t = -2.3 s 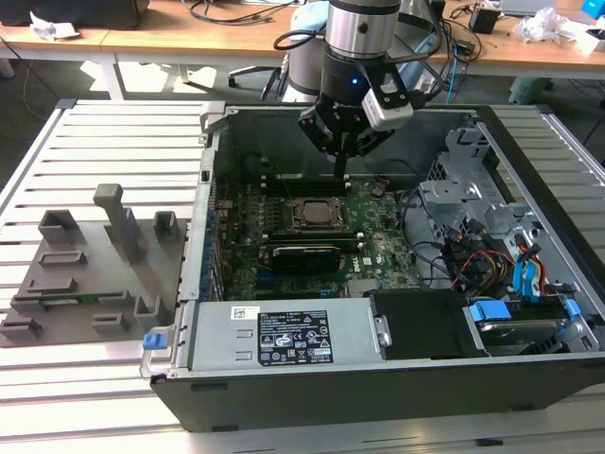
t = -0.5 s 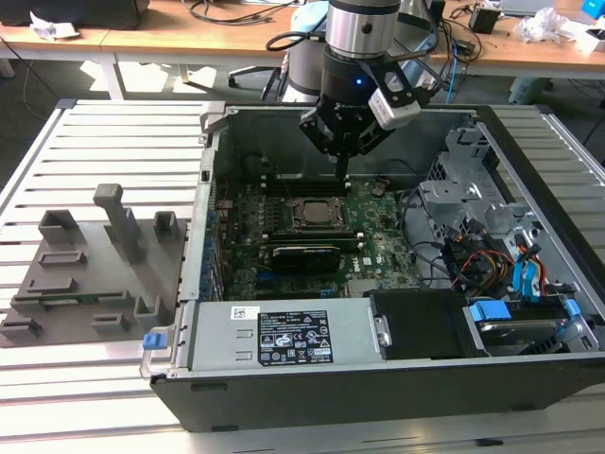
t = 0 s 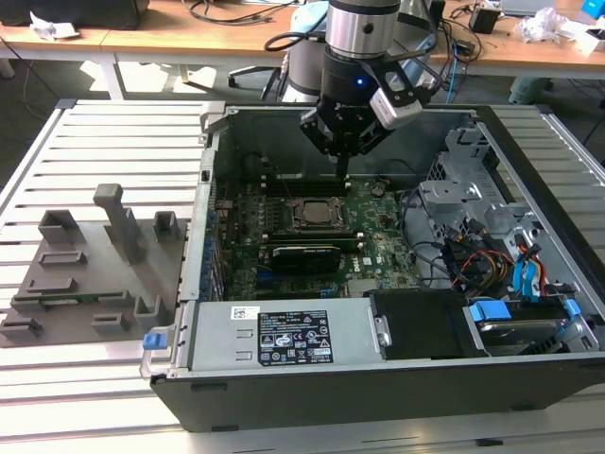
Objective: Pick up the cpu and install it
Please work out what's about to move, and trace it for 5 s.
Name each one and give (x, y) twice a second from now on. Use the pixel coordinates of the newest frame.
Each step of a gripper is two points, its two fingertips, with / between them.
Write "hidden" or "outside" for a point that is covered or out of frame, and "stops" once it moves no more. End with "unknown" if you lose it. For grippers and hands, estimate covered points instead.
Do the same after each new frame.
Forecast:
gripper: (340, 176)/(340, 176) (341, 176)/(340, 176) (339, 171)/(339, 171) (339, 170)/(339, 170) (339, 170)/(339, 170) (335, 170)/(334, 170) (327, 170)/(327, 170) (322, 170)/(322, 170) (318, 170)/(317, 170) stops

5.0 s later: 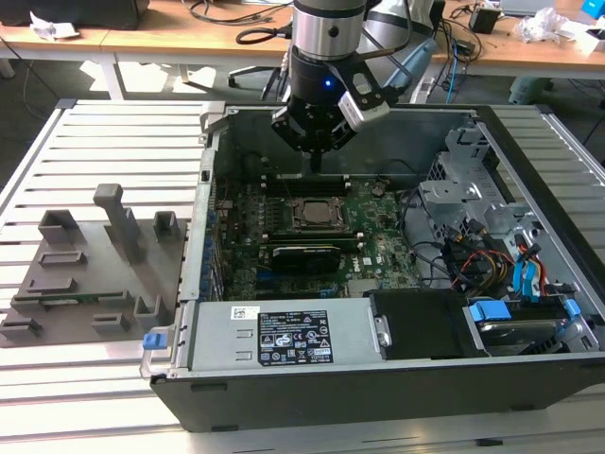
gripper: (314, 170)/(314, 170) (313, 171)/(312, 171) (306, 172)/(306, 172) (298, 173)/(298, 173) (287, 170)/(286, 170) (277, 169)/(277, 169) (269, 169)/(269, 169) (270, 173)/(270, 173) (275, 173)/(274, 173) (279, 173)/(279, 173) (283, 173)/(283, 173)

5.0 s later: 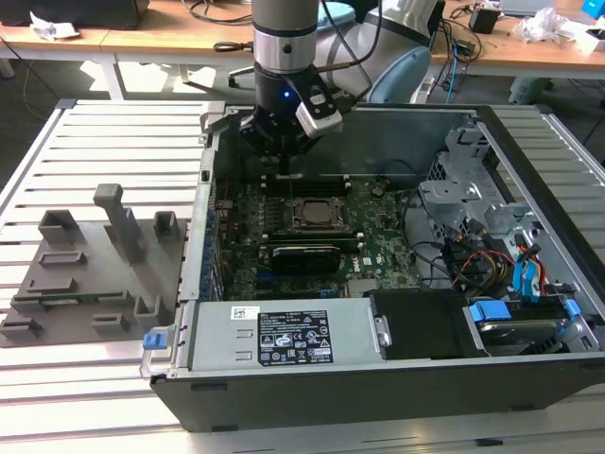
metal CPU socket lever: (291, 186) (293, 186) (302, 188) (311, 190) stops
gripper: (283, 173)/(283, 173) (287, 173)/(286, 173) (291, 173)/(291, 173) (295, 173)/(295, 173) (298, 173)/(298, 173) (300, 173)/(299, 173) (300, 175)/(300, 175) (303, 179)/(302, 179) (307, 184)/(307, 184) stops

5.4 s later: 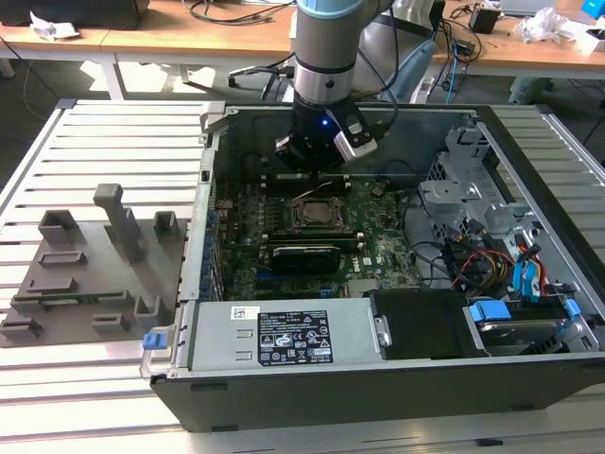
gripper: (311, 187)/(311, 188) (313, 188)/(313, 188) (315, 190)/(314, 190) (316, 191)/(316, 191) (319, 192)/(318, 192) (321, 194)/(320, 194) (322, 195)/(322, 195) (324, 198)/(324, 198) stops

